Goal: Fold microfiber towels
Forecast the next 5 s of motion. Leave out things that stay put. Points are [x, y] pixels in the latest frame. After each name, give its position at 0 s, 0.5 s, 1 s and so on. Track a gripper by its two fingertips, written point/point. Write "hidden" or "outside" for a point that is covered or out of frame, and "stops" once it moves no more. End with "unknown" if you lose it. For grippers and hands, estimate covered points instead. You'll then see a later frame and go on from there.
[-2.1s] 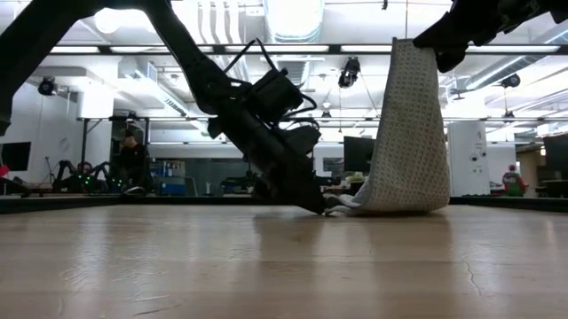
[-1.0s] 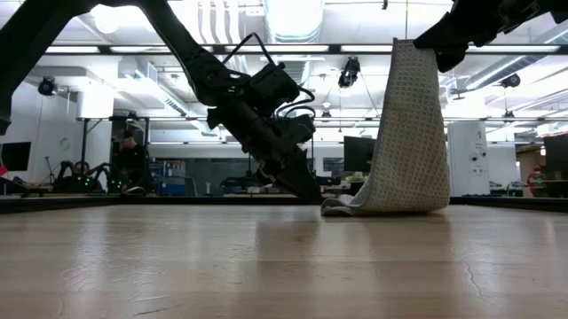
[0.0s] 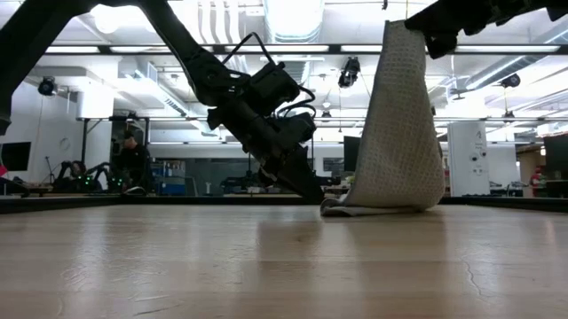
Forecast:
gray waffle-weave towel: [397, 142] [385, 131] [387, 131] [387, 128] [386, 125] [384, 124] [383, 128] [377, 139] [359, 140] [360, 123] [344, 107]
robot's left gripper: [317, 197]/[319, 194] [315, 198]/[318, 196] [319, 195]/[322, 192] [323, 192]/[326, 189] [324, 194]/[326, 190] [305, 211]/[308, 208] [307, 208]/[307, 208] [312, 168]/[312, 168] [272, 97]/[272, 97] [259, 33]/[259, 33] outside
robot's right gripper: [404, 26]/[404, 26] outside outside outside outside outside outside [389, 11]/[389, 11] [390, 12]/[390, 12] outside outside

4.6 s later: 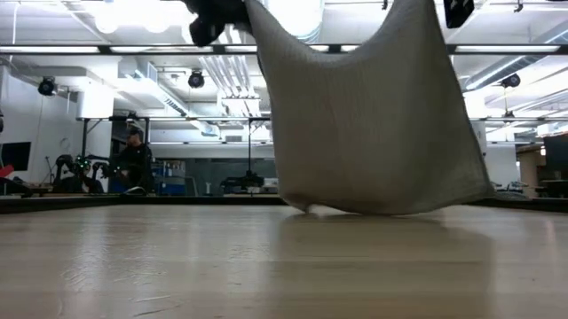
gray waffle-weave towel: [368, 120] [339, 104] [320, 90] [310, 77] [299, 65] [307, 87] [319, 117] [330, 148] [330, 165] [327, 179] [333, 189]
robot's left gripper: [256, 20]/[256, 20] outside outside outside outside outside outside [145, 38]/[145, 37] [181, 84]/[181, 83] [192, 97]/[192, 97] [202, 125]/[202, 125]
robot's right gripper: outside outside outside outside outside outside outside outside [436, 33]/[436, 33] [410, 64]/[410, 64] [407, 81]/[407, 81]

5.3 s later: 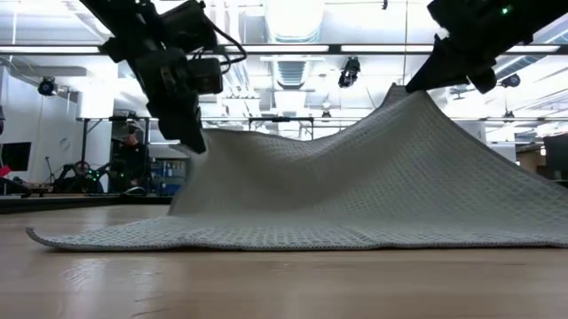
gray waffle-weave towel: [337, 195] [337, 205] [341, 202] [347, 210] [340, 218] [333, 222] stops
robot's left gripper: [203, 149]/[203, 149] [220, 151]/[220, 151] [215, 156]/[215, 156] [214, 159]/[214, 158] [213, 159]/[215, 157] [213, 154]/[214, 147] [202, 142]/[201, 131] [198, 123]/[194, 112] [213, 84]/[208, 72] [207, 57]/[200, 41] [195, 44]/[186, 26]
robot's right gripper: [408, 91]/[408, 91] [407, 115]/[407, 115] [405, 126]/[406, 126] [405, 126]/[405, 126] [403, 126]/[408, 126] [402, 132]/[407, 135] [394, 102]/[395, 106] [409, 47]/[406, 54] outside/[442, 11] [500, 25]/[492, 40] [515, 5]/[501, 28]

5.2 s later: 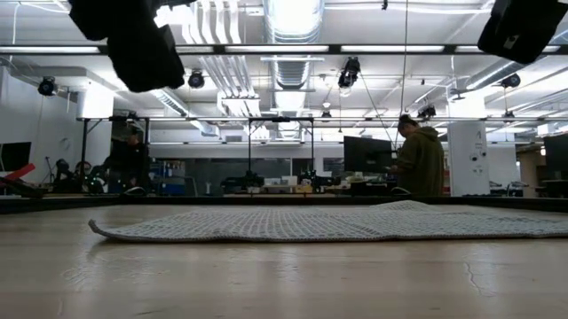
robot's left gripper: [180, 75]/[173, 58] [137, 142]/[121, 128] [117, 161]/[92, 152] [130, 171]/[103, 171] [126, 168]/[97, 167] [110, 215]/[79, 219] [114, 214]/[82, 219] [114, 219]/[83, 225] [99, 249]/[64, 258] [86, 242]/[81, 243] [92, 232]/[91, 232]
robot's right gripper: [521, 11]/[508, 33] outside outside outside outside outside/[566, 76] outside outside outside outside outside

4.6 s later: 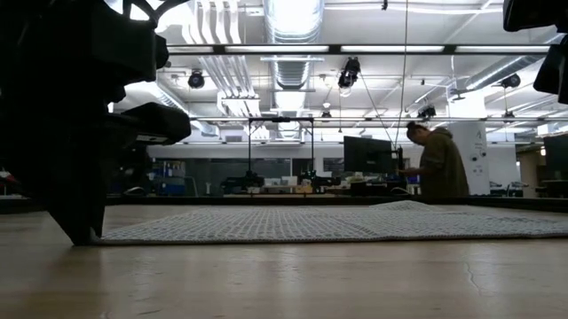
robot's left gripper: [85, 241]/[83, 241] [93, 231]/[92, 232] stops

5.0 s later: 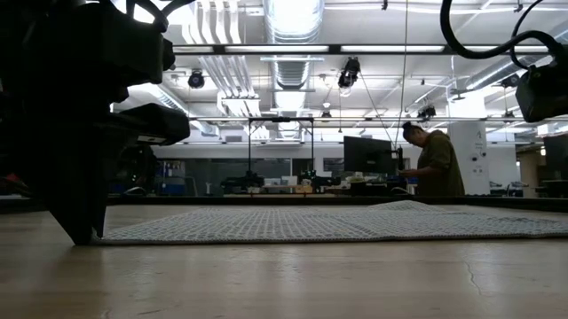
gray waffle-weave towel: [333, 222] [333, 222] [333, 222] [333, 222] [334, 222] [334, 222] [332, 216] [336, 212] [341, 209] [341, 203] [338, 192]
robot's left gripper: [91, 231]/[90, 232] [90, 231]/[90, 232] [90, 231]/[90, 232] [90, 231]/[90, 232] [91, 231]/[90, 232] [94, 222]/[93, 222] [139, 151]/[138, 151] [151, 154]/[151, 154] [167, 159]/[167, 159] [180, 160]/[180, 160] [198, 123]/[198, 123]
robot's right gripper: outside outside outside outside outside outside outside outside [556, 177]/[556, 177] [517, 169]/[517, 169] [483, 141]/[483, 141]

